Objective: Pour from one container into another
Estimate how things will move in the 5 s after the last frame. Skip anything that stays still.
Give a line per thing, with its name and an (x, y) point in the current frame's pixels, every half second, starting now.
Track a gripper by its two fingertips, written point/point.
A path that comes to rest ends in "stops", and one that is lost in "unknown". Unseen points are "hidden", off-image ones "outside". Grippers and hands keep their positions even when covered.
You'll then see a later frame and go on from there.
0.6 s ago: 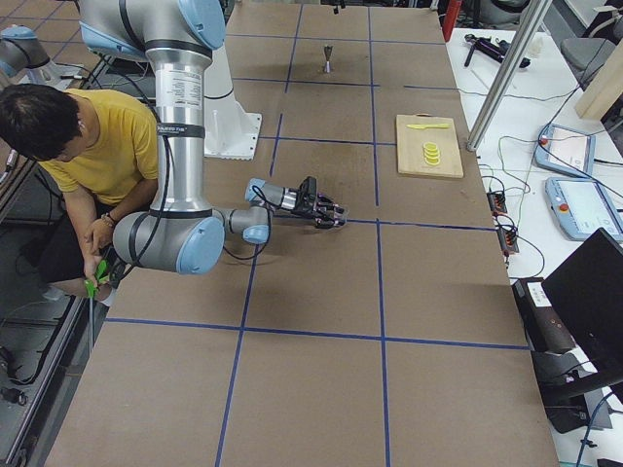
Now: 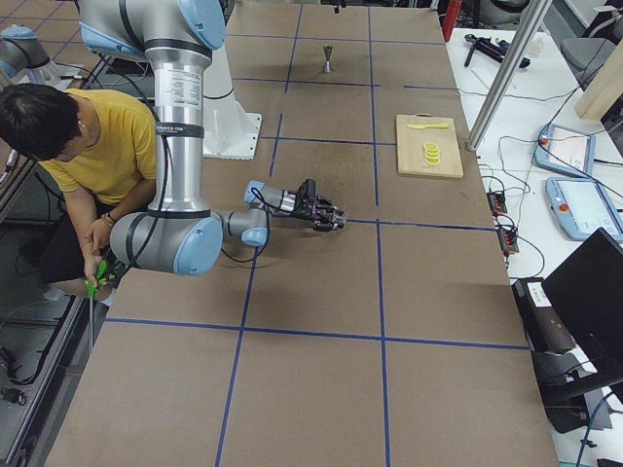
robot's left gripper: (339, 16)/(333, 22) (340, 16)/(333, 22) (340, 16)/(333, 22) (338, 16)/(332, 21) (337, 13)/(332, 20) (335, 16)/(330, 22) (331, 17)/(326, 22) (335, 2)/(330, 10) outside stops
robot's right gripper: (344, 215)/(344, 226) (341, 210)/(341, 229) (335, 200)/(337, 220) (335, 202)/(338, 225) (352, 226)/(357, 251) (354, 259)/(362, 287) (326, 279)/(334, 311) (327, 282)/(335, 314) (333, 277)/(342, 308) stops

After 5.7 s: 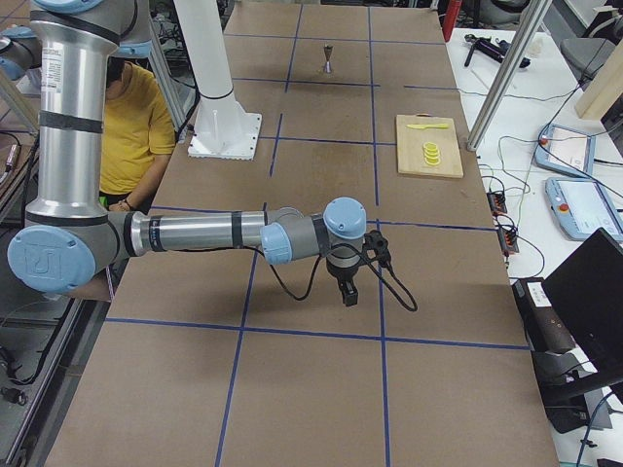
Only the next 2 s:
robot's left gripper: outside outside outside outside outside/(329, 3)

